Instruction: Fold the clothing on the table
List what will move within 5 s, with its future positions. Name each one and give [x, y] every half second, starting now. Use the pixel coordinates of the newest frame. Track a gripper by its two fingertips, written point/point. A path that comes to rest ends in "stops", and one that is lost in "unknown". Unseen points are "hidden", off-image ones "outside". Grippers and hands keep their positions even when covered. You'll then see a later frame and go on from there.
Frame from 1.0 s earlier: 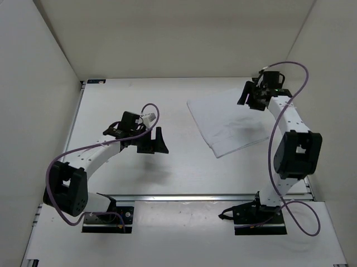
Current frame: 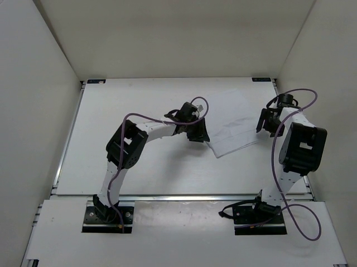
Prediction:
white cloth garment: [228, 122] [216, 127] [205, 133] [195, 139] [185, 145] [185, 143] [184, 139] [184, 135] [192, 135] [210, 140] [200, 144]
left gripper: [210, 141]/[203, 142] [196, 150]/[193, 150] [185, 159]/[183, 158] [175, 167]/[172, 167] [165, 176]/[162, 175] [158, 159]/[157, 160] [157, 132]/[153, 136] [157, 134]/[153, 139] [167, 148]/[165, 149] [193, 156]/[192, 158] [190, 155]/[188, 157]
right gripper: [257, 132]/[270, 137] [245, 142]/[250, 144] [235, 151]/[237, 152] [226, 158]/[228, 160] [217, 166]/[219, 168] [216, 157]/[218, 159] [220, 129]/[225, 132] [218, 134]/[222, 138] [220, 143]/[222, 145] [226, 137]/[229, 139] [187, 150]/[189, 152]

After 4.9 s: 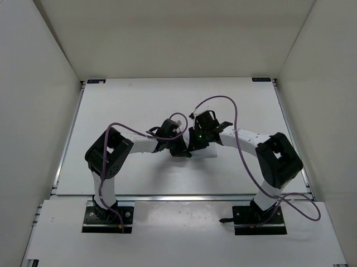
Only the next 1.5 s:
white cloth garment: [201, 144] [198, 146] [194, 148] [191, 150]
left gripper: [192, 155]/[190, 157] [186, 153]/[182, 158] [180, 151]/[174, 158] [176, 149]/[167, 158]
right gripper: [188, 150]/[190, 151] [184, 152]/[187, 153] [179, 154]/[184, 154] [176, 155]/[181, 156]

